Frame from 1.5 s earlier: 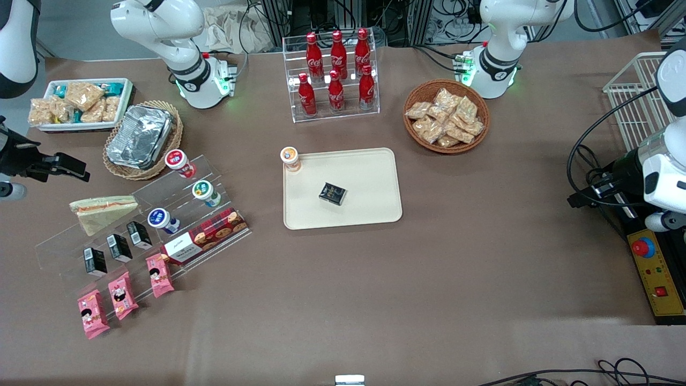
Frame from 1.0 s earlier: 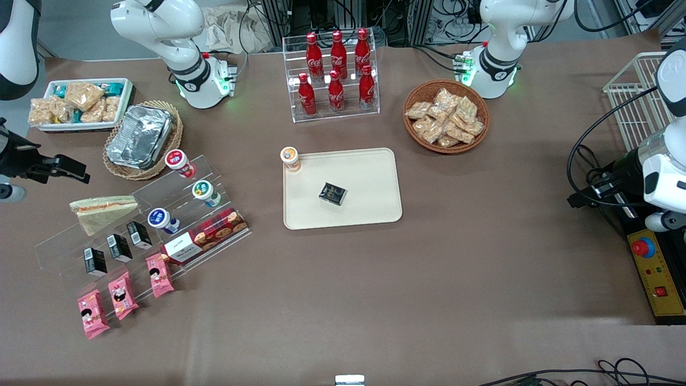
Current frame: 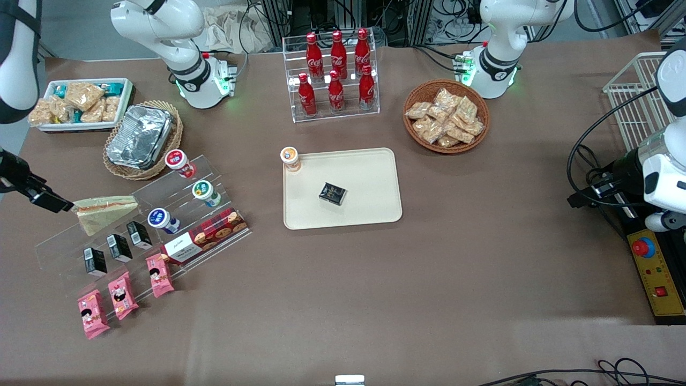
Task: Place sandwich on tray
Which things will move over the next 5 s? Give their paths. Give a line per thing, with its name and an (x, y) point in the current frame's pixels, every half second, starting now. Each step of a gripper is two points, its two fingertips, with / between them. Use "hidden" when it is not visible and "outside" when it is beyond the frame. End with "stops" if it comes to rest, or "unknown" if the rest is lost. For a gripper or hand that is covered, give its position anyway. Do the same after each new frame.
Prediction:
wrapped triangular sandwich: (103, 212) (103, 212) (103, 212) (103, 212) (103, 212) (102, 212) (99, 212) (83, 208) (97, 195) (119, 192) (147, 194)
gripper: (45, 185)/(70, 207) (45, 175)/(59, 205) (62, 184)/(70, 215) (78, 185)/(84, 215) (86, 190)/(90, 218) (94, 196)/(98, 222) (99, 206)/(101, 216) (75, 204)/(77, 211) (85, 193)/(89, 199) (100, 191)/(106, 194) (142, 190)/(150, 190)

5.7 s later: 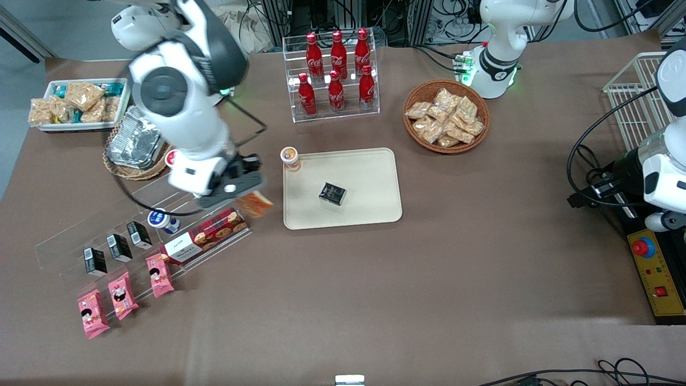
wrapped triangular sandwich: (252, 202) (316, 208) (342, 214) (345, 214) (347, 214) (342, 213) stops
gripper: (238, 189)/(245, 186) (300, 200)/(305, 196) (329, 210)/(333, 206) (341, 210)/(345, 206) (340, 211)/(343, 207) (340, 215)/(342, 210) (341, 215)/(342, 210) (343, 213)/(344, 208) (343, 215)/(344, 203) (342, 220)/(344, 194) (310, 215)/(318, 187)

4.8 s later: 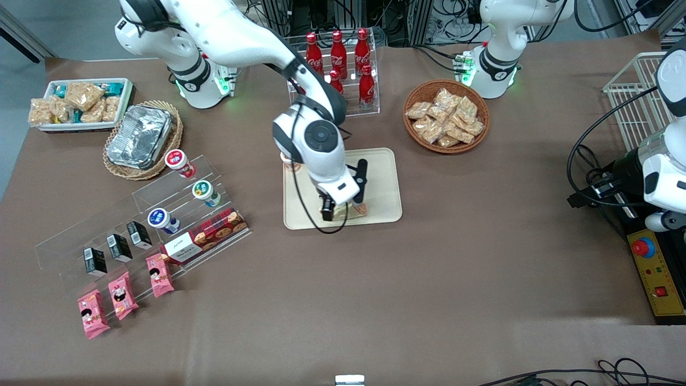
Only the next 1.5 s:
gripper: (329, 216)/(334, 188) (257, 219)/(273, 189) (160, 233)/(188, 206) (79, 190)/(112, 171)

